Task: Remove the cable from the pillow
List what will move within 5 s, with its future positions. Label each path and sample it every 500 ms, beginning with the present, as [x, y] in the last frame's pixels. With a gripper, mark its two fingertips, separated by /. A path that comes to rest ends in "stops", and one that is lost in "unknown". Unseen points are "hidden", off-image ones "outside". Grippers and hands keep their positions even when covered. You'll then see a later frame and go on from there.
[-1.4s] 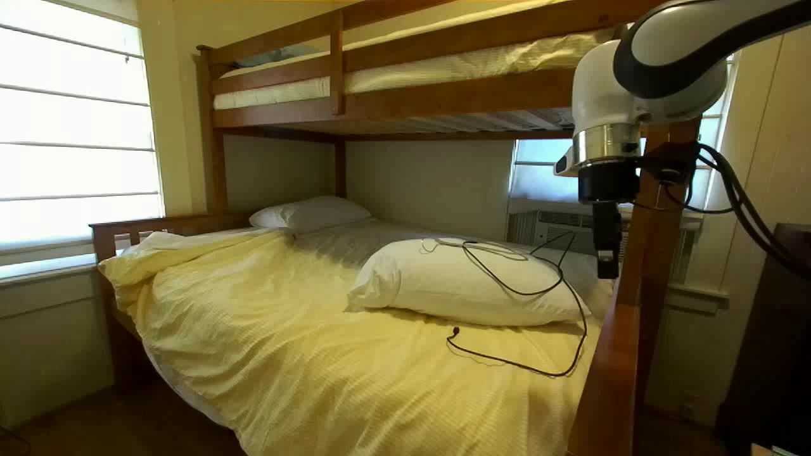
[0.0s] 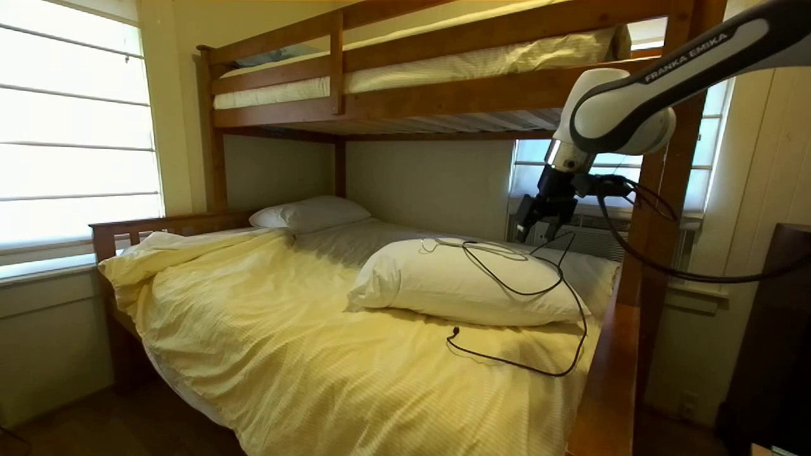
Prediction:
gray clothes hanger: [475, 248] [475, 248] [475, 248] [475, 248] [475, 248] [477, 248] [470, 243] [450, 228] [432, 216] [418, 209] [398, 205]
gripper: [548, 239]/[522, 241] [539, 241]/[511, 244] [535, 227]/[510, 235] [524, 219]/[502, 234] [506, 233]/[486, 251] [500, 240]/[487, 254] [494, 246]/[490, 251] [486, 237]/[485, 238] [456, 212]/[456, 213] [446, 205]/[446, 206] [440, 196]/[440, 197]

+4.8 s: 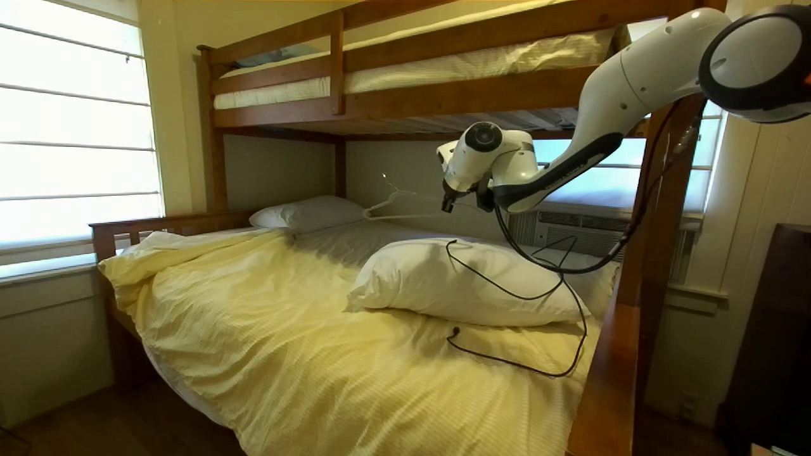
gray clothes hanger: [409, 205] [382, 205] [366, 214] [350, 224] [335, 242] [337, 262] [346, 272] [348, 278] stops
gripper: [446, 203]/[445, 204] [424, 194]/[424, 195] [395, 203]/[396, 205] [390, 203]/[390, 204] [382, 217]/[382, 219] [379, 216]/[383, 226] [374, 208]/[386, 230] [408, 213]/[424, 233] [413, 224]/[431, 241] [421, 224]/[442, 235] [479, 227]/[498, 231]

